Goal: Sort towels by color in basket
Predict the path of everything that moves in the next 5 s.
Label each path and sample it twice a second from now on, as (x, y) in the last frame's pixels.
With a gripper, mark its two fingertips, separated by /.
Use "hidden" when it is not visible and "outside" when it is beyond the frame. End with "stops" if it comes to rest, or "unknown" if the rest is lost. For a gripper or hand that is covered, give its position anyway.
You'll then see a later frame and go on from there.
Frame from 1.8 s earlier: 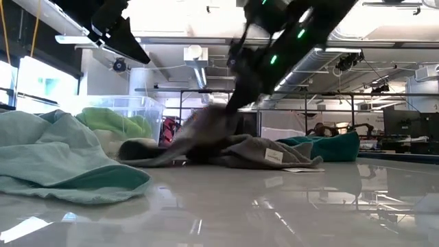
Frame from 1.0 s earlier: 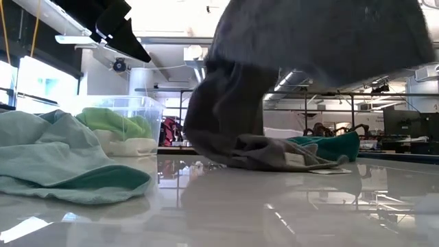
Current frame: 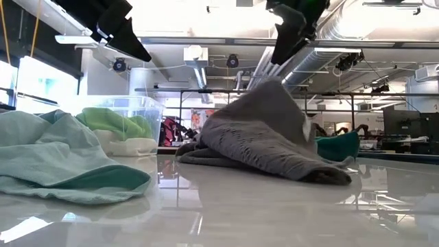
gray towel: (264, 139) (259, 143) (262, 145) (244, 150) (263, 143) (310, 85) (348, 29) hidden hidden hidden (434, 52)
robot's left gripper: (149, 59)/(150, 59) (149, 59)/(150, 59) (149, 59)/(150, 59) (149, 60)/(150, 60) (148, 61)/(149, 61) (150, 75)/(151, 76) (151, 75)/(152, 76) (151, 75)/(152, 76) (154, 72)/(155, 73) (160, 66)/(161, 67) (161, 66)/(162, 67)
robot's right gripper: (272, 63)/(278, 64) (259, 83)/(255, 88) (216, 131)/(219, 130) (207, 179)/(208, 174) (215, 159)/(216, 158) (254, 24)/(254, 25) outside outside outside outside outside

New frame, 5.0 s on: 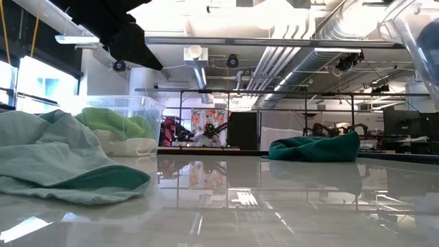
clear plastic bin with handwritten label: (425, 47) (432, 82) (432, 82) (429, 86) (427, 89) (427, 89) (427, 89) (427, 89) (427, 89) (430, 81) (434, 72)
robot's right gripper: outside outside outside outside outside outside outside outside outside/(433, 3) outside outside

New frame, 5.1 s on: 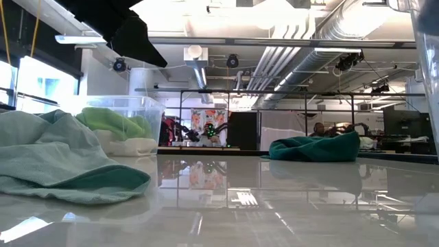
dark teal towel: (316, 149) (316, 149) (316, 149) (316, 149) (316, 149) (316, 149) (316, 149) (316, 149) (314, 149) (307, 150) (261, 130)
robot's left gripper: (165, 63)/(166, 64) (165, 63)/(166, 64) (166, 62)/(167, 63) (166, 62)/(167, 63) (166, 62)/(167, 63) (166, 63)/(167, 63) (166, 62)/(167, 63) (166, 62)/(167, 63) (166, 62)/(167, 63) (169, 63)/(170, 64) (215, 62)/(216, 63)
robot's right gripper: outside outside outside outside (427, 61)/(426, 62) outside (423, 43)/(423, 43) (314, 113)/(315, 110) (307, 152)/(310, 145) (304, 158)/(305, 158) (260, 106)/(260, 107)

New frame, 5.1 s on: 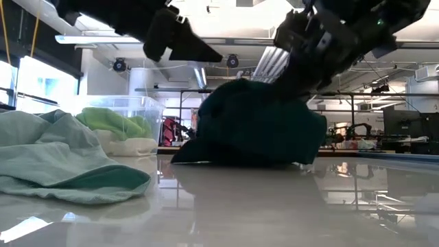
dark teal towel: (254, 127) (250, 127) (267, 140) (286, 154) (280, 131) (275, 121) (277, 134) (289, 135) (318, 108) (338, 91) hidden
robot's left gripper: (220, 58)/(221, 59) (211, 64)/(212, 65) (207, 72)/(208, 74) (205, 76)/(206, 78) (204, 77)/(205, 79) (204, 78)/(205, 80) (204, 78)/(205, 80) stops
robot's right gripper: (260, 102)/(260, 103) (253, 85)/(254, 90) (233, 112)/(234, 117) (238, 166)/(239, 163) (262, 70)/(263, 70) (272, 119)/(271, 118) (274, 81)/(266, 89) (291, 169)/(279, 162) (301, 165)/(300, 163) (348, 24)/(347, 25) outside

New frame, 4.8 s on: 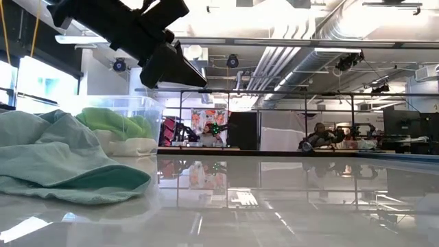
robot's left gripper: (204, 81)/(205, 83) (207, 77)/(208, 79) (207, 77)/(208, 79) (207, 77)/(208, 79) (207, 77)/(208, 79) (208, 77)/(209, 79) (208, 78)/(209, 79) (208, 78)/(209, 79) (208, 78)/(209, 79) (193, 74)/(194, 76) (137, 60)/(137, 59)
robot's right gripper: outside outside outside outside outside outside outside outside outside outside (241, 18)/(238, 25)

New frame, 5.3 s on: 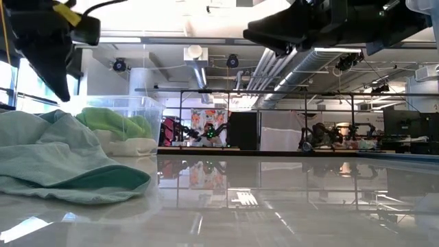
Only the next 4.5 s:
pale mint towel: (60, 161) (92, 132) (123, 104) (145, 79) (128, 70) (115, 82) (111, 110) (110, 114) stops
robot's left gripper: (69, 99)/(69, 97) (61, 142)/(59, 141) (55, 167)/(52, 168) (154, 4)/(154, 4) (125, 0)/(125, 1) (126, 46)/(126, 46) (133, 95)/(133, 95) (127, 113)/(127, 113) (124, 110)/(130, 109) (106, 92)/(111, 93)
robot's right gripper: (249, 26)/(244, 33) (250, 34)/(245, 41) (252, 41)/(247, 48) (253, 48)/(248, 56) (252, 50)/(248, 57) stops

